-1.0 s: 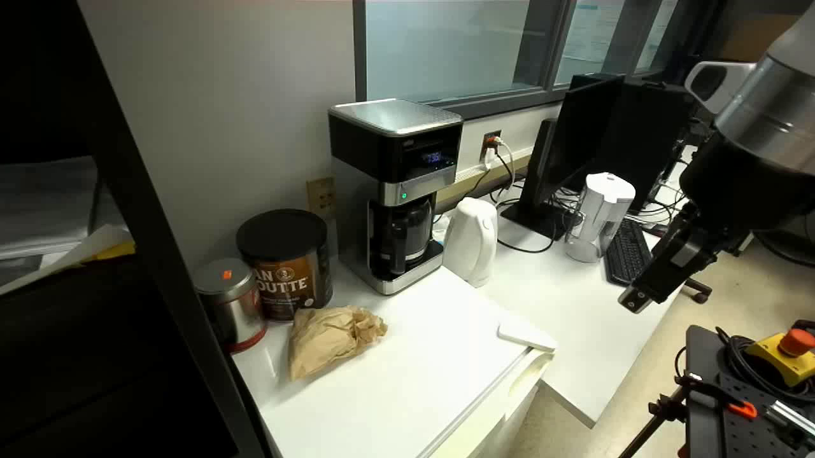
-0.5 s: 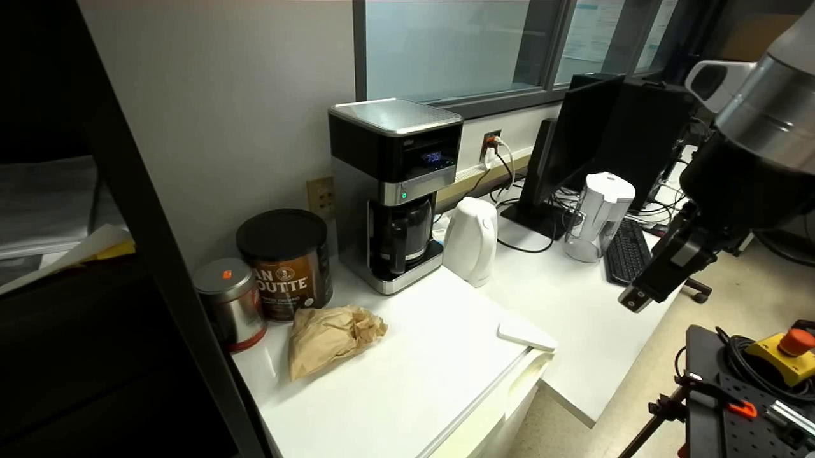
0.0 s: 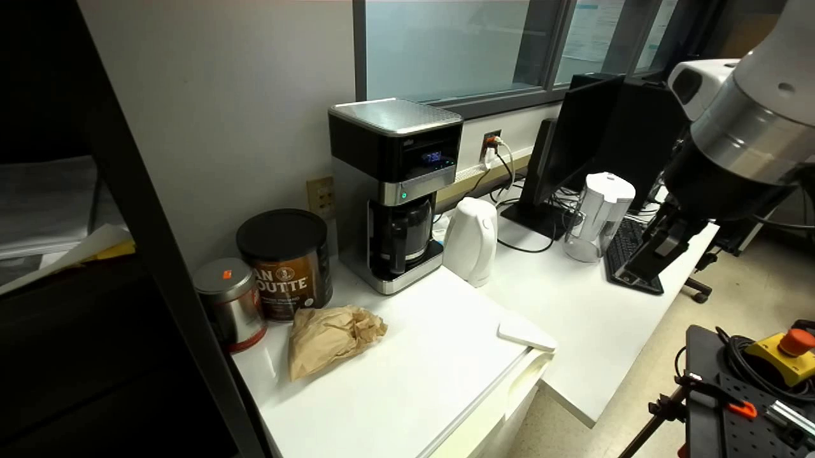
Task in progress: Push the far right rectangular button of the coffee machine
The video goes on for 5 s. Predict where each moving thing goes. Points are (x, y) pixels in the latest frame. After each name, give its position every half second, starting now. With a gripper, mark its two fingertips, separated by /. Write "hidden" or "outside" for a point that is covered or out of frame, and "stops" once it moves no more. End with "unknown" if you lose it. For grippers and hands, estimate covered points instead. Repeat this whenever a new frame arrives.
black robot gripper: (620, 275)/(628, 280) (603, 237)/(610, 240) (568, 196)/(574, 198) (531, 182)/(536, 184) (494, 173)/(499, 176) (465, 175)/(470, 177) (447, 177)/(452, 179) (440, 181)/(445, 183) (441, 186)/(446, 189) (464, 199)/(469, 201) (495, 210)/(500, 212)

